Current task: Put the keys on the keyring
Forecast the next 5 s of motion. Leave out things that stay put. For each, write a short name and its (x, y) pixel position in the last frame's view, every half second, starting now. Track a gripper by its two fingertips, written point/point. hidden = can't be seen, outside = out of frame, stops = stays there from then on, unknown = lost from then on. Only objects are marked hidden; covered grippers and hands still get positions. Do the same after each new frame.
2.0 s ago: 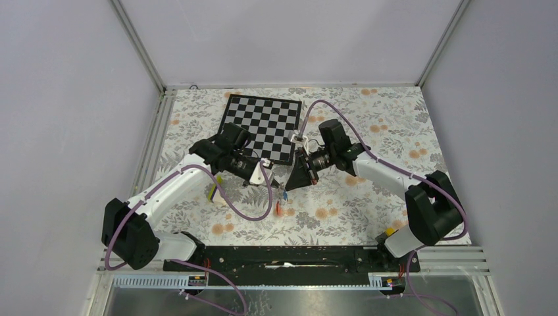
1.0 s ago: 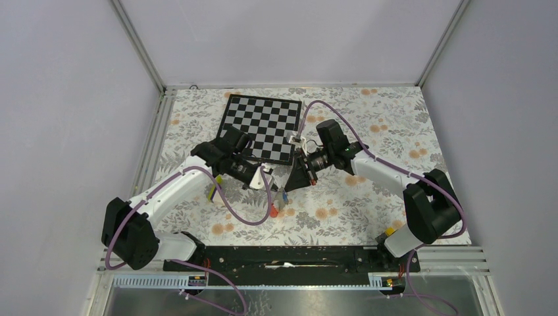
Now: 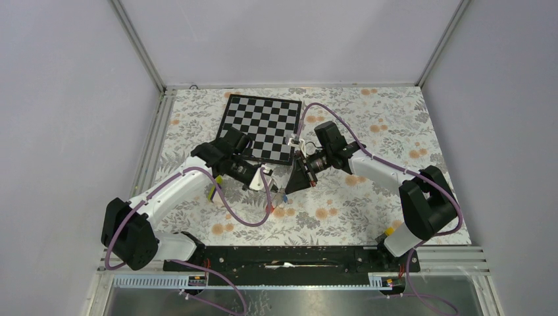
red-tagged key: (270, 208) (274, 211) (275, 210) (273, 209) (274, 208) (276, 204) (287, 187) (293, 190) (290, 190) (294, 189) (296, 190)
blue-headed key: (285, 197) (285, 197) (285, 198) (283, 198) (284, 197) (286, 189) (296, 171) (298, 174) (301, 174) stops
metal keyring: (280, 193) (281, 193) (281, 193) (280, 193) (280, 191) (283, 185) (291, 170) (295, 169) stops
robot's left gripper: (278, 192)/(278, 192) (278, 192)/(278, 192) (278, 193)/(278, 193) (278, 192)/(278, 192) (279, 191)/(279, 191) (281, 185)/(281, 185) (292, 164)/(292, 164) (295, 165)/(295, 165) (295, 167)/(295, 167) (295, 166)/(295, 166) (295, 157)/(295, 166)
robot's right gripper: (285, 192)/(285, 192) (284, 191)/(284, 191) (283, 192)/(283, 192) (283, 192)/(283, 192) (283, 191)/(283, 189) (292, 182)/(291, 175) (296, 175)/(296, 166) (297, 169)/(297, 165) (296, 167)/(296, 166) (297, 168)/(297, 168) (301, 165)/(301, 165)

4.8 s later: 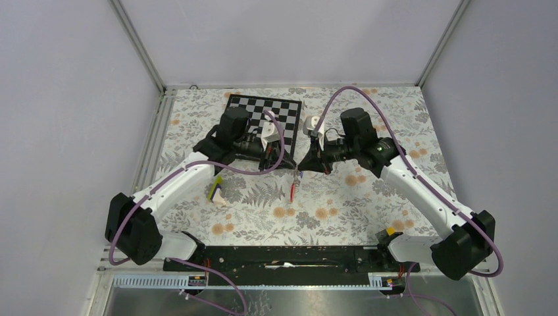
red-tagged key: (292, 191) (301, 188) (303, 187) (306, 186) (303, 185) (297, 185) (297, 186) (299, 189) stops
robot's right gripper: (298, 167)/(298, 167) (305, 168)/(305, 168) (306, 169)/(306, 169) (305, 169)/(306, 165) (307, 162)/(309, 155) (304, 162)/(306, 157) (304, 164)/(304, 164) (306, 170)/(306, 170) (305, 170)/(305, 170) (305, 169)/(305, 168) (307, 163)/(309, 156)

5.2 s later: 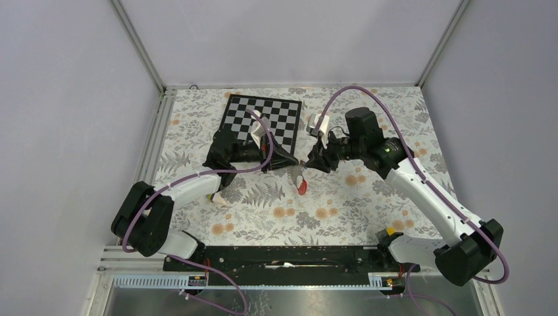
robot's right gripper: (305, 165)/(308, 157) (305, 163)/(306, 158) (303, 165)/(303, 165) (304, 170)/(304, 170) (304, 167)/(304, 162) (300, 168)/(301, 163) stops

